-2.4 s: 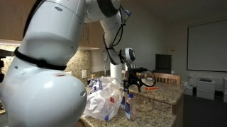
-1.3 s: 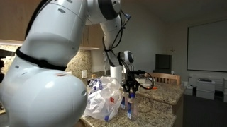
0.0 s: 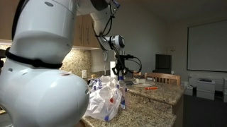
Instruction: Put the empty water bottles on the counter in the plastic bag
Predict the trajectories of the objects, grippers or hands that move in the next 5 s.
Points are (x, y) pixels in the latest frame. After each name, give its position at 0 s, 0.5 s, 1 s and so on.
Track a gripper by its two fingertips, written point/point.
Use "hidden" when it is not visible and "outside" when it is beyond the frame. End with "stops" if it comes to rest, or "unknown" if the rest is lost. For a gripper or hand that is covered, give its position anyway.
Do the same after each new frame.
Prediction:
clear water bottle with blue cap: (122, 90) (115, 88) (108, 86) (106, 91) (106, 97) hidden hidden hidden hidden hidden hidden
gripper: (123, 80)/(119, 81) (113, 75)/(109, 75) (107, 72)/(103, 72) (108, 83)/(105, 82) (107, 85)/(104, 84) (108, 85)/(100, 84) (109, 82)/(99, 80) (119, 77)/(110, 74) (126, 77)/(118, 74) (129, 84)/(122, 82) (122, 89)/(117, 88)

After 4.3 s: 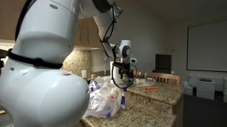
clear water bottle with blue cap: (125, 99) (125, 99) (125, 99) (125, 99) (124, 99) (124, 99) (123, 99) (123, 99) (123, 99) (121, 97) (117, 92)
gripper: (129, 82)/(122, 79) (124, 88)/(118, 87) (125, 90)/(120, 88) (129, 90)/(124, 88) (126, 93)/(124, 92) (125, 92)/(123, 91) (125, 92)/(122, 90) (122, 93)/(119, 91) (121, 92)/(119, 91) (121, 90)/(119, 88) (117, 83)/(115, 81)

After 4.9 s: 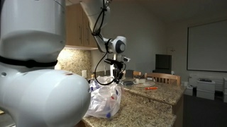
clear water bottle with blue cap: (117, 92) (114, 91) (110, 90) (107, 90) (105, 92) (105, 93) hidden hidden hidden hidden hidden
gripper: (117, 84)/(115, 82) (113, 74)/(111, 72) (108, 76)/(106, 75) (110, 83)/(107, 82) (107, 86)/(103, 84) (111, 84)/(102, 81) (113, 82)/(103, 79) (119, 81)/(109, 78) (130, 80)/(120, 77) (149, 86)/(136, 86) (153, 85)/(139, 86)

